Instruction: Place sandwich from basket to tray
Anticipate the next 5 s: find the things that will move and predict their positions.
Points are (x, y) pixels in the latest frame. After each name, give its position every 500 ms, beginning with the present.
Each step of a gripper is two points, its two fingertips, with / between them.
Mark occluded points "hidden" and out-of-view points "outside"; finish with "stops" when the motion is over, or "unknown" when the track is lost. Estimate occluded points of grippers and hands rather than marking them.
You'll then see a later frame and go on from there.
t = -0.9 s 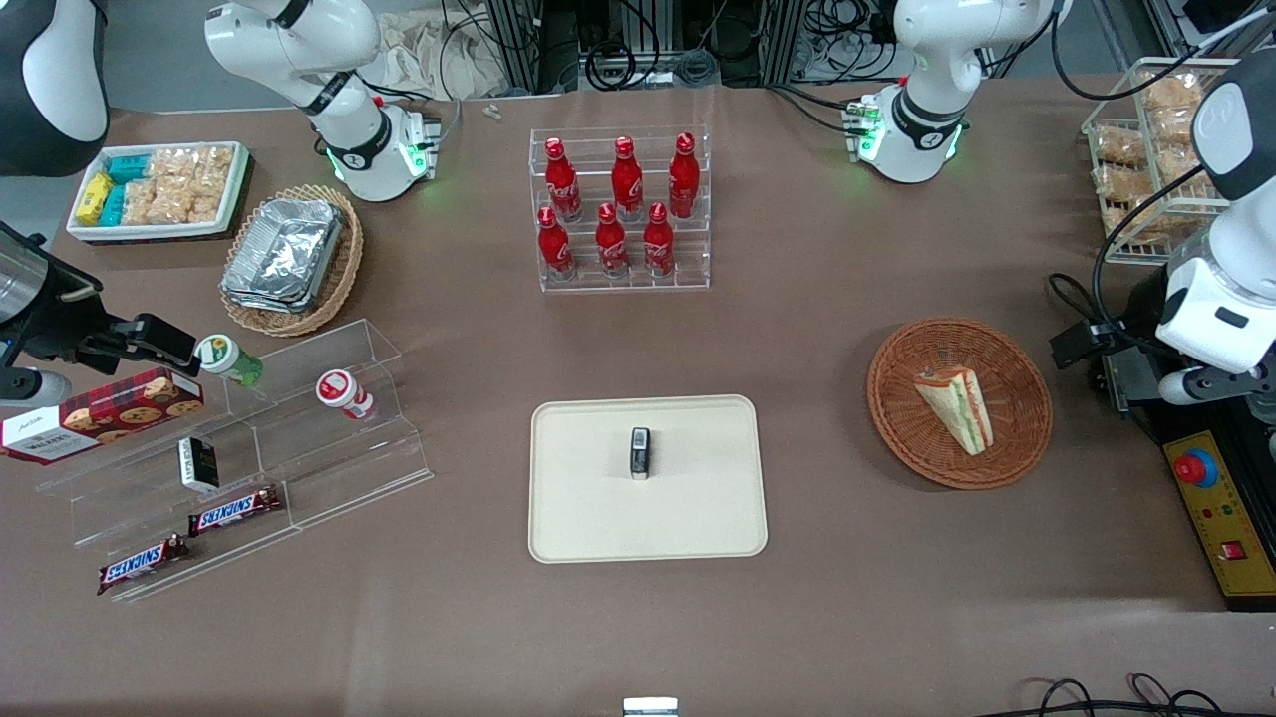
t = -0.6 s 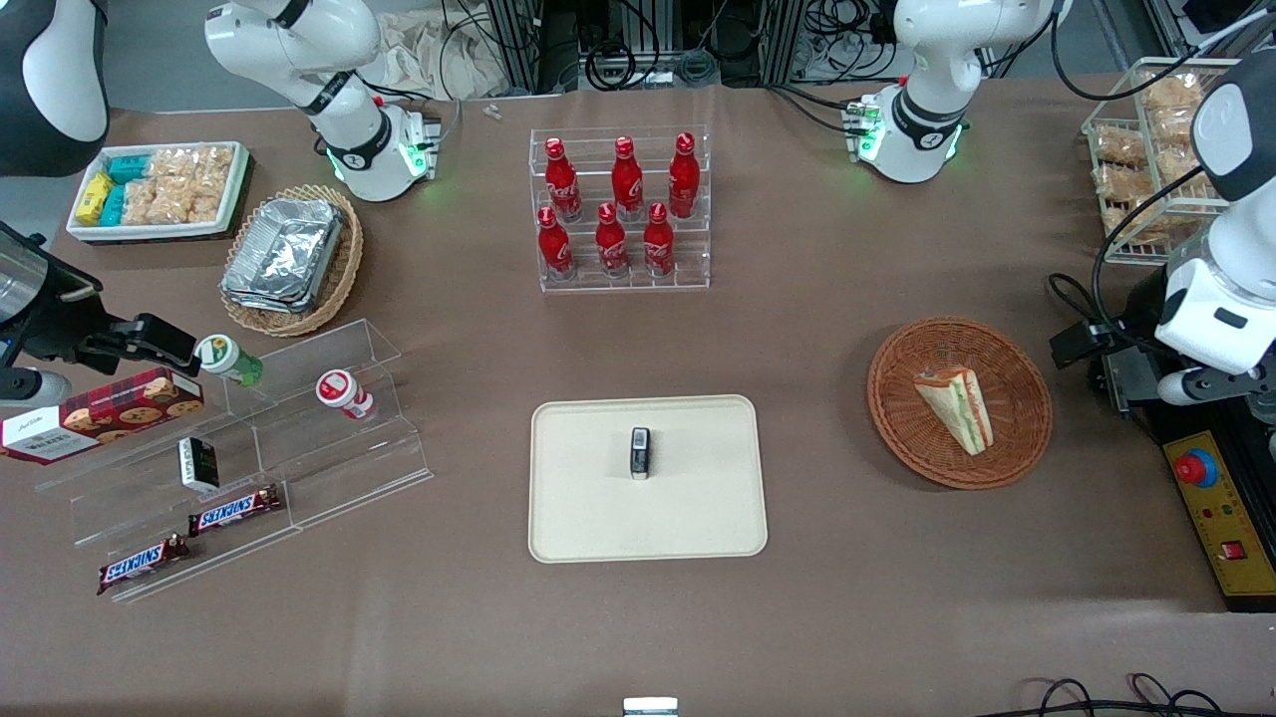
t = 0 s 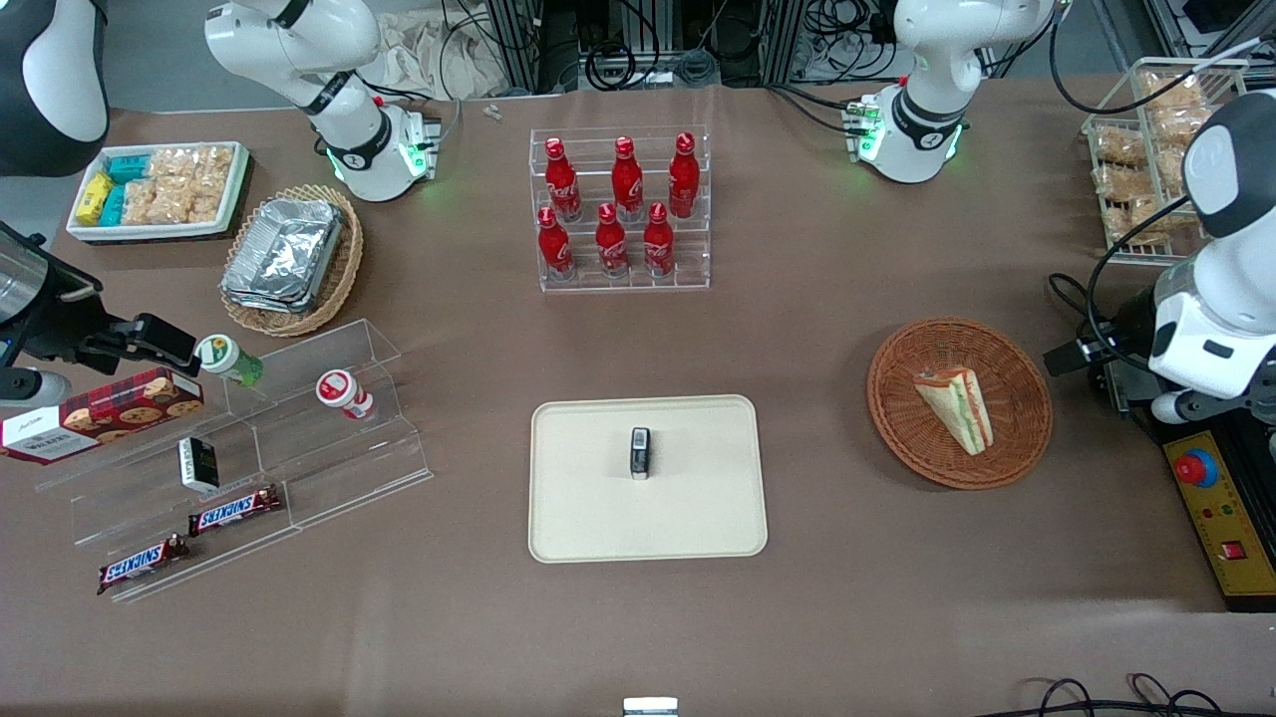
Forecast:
wrapped triangular sandwich: (957, 408) (957, 408) (957, 408) (957, 408) (957, 408) (957, 408) (960, 408) (975, 398) (994, 386) (978, 385) (877, 417)
gripper: (1051, 370)/(1117, 348) (1019, 394)/(1065, 356) (984, 400)/(1024, 365) (970, 398)/(1010, 364) (955, 397)/(993, 365) (943, 398)/(979, 367) (947, 396)/(966, 380) (961, 394)/(968, 389) (1009, 365)/(1018, 359) (956, 359)/(969, 355) (778, 385)/(790, 383)

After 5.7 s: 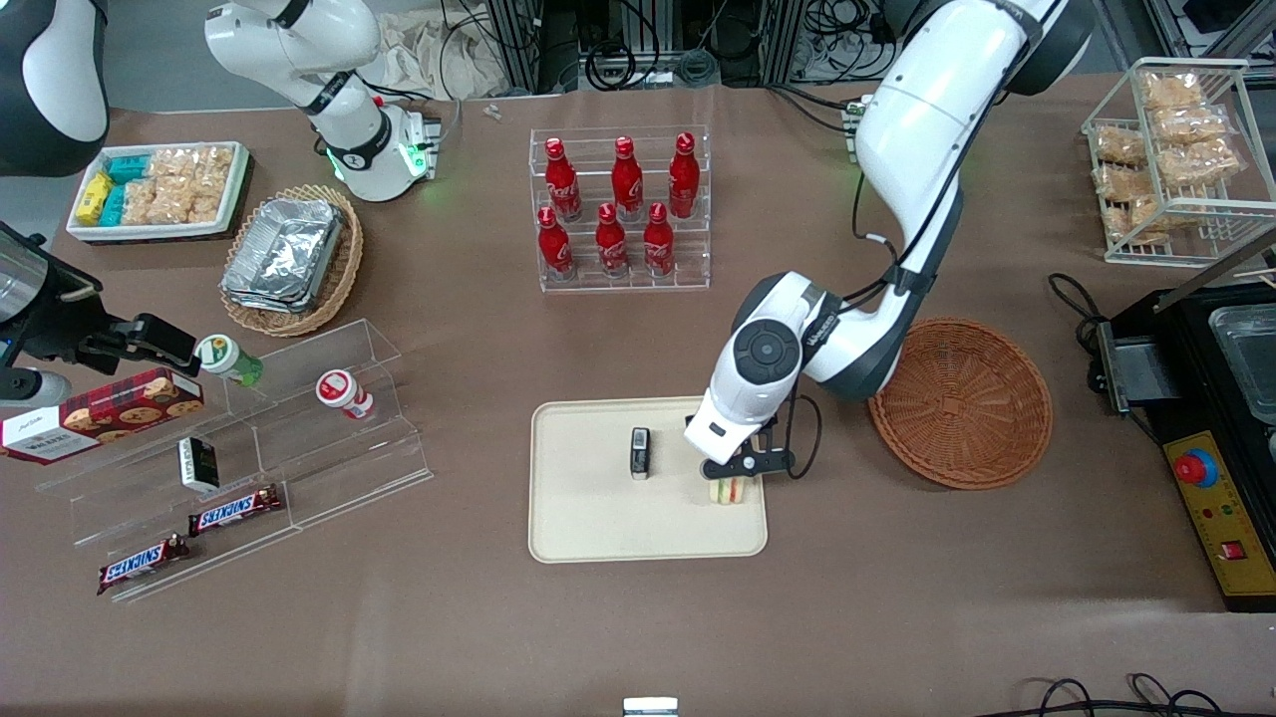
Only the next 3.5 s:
gripper: (718, 437)/(729, 436) (729, 451)/(743, 450) (717, 461)/(767, 457) (704, 472)/(761, 466) (790, 456)/(854, 437) (893, 416)/(963, 396) (986, 388)/(1052, 371) (1025, 387)/(1091, 370)

